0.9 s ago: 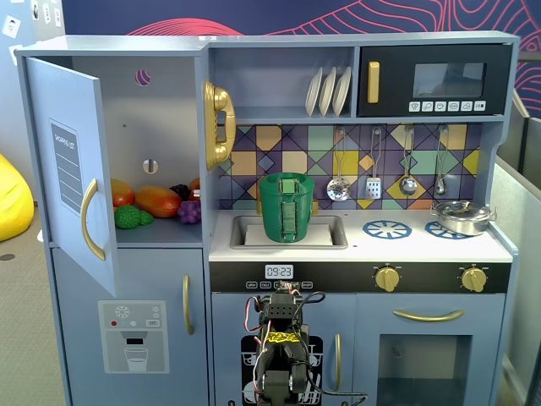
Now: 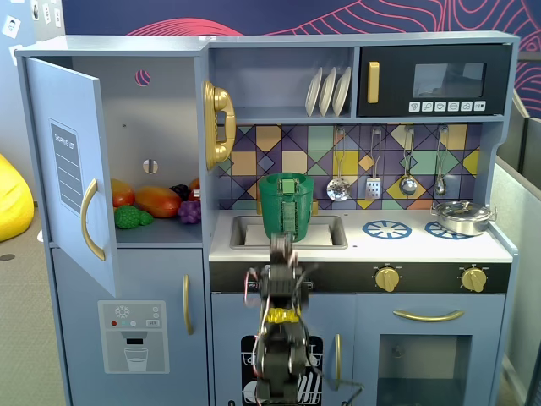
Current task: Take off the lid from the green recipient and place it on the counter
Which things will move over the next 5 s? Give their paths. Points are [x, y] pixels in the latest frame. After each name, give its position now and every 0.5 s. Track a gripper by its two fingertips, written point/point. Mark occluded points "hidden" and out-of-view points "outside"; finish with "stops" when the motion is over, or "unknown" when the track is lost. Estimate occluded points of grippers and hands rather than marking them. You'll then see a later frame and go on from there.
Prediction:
green plastic lid: [287, 183] [287, 183] [287, 183] [287, 183] [286, 182] [314, 167] [385, 208] [385, 234] [381, 235] stops
black robot gripper: [278, 262]/[296, 261] [280, 202]/[303, 201] [280, 187]/[303, 186] [283, 184]/[303, 184] [279, 184]/[296, 184] [298, 169]/[314, 170] [362, 211]/[378, 212] [365, 236]/[381, 238] [299, 221]/[321, 222] [282, 270]/[300, 270] [283, 290]/[292, 290]

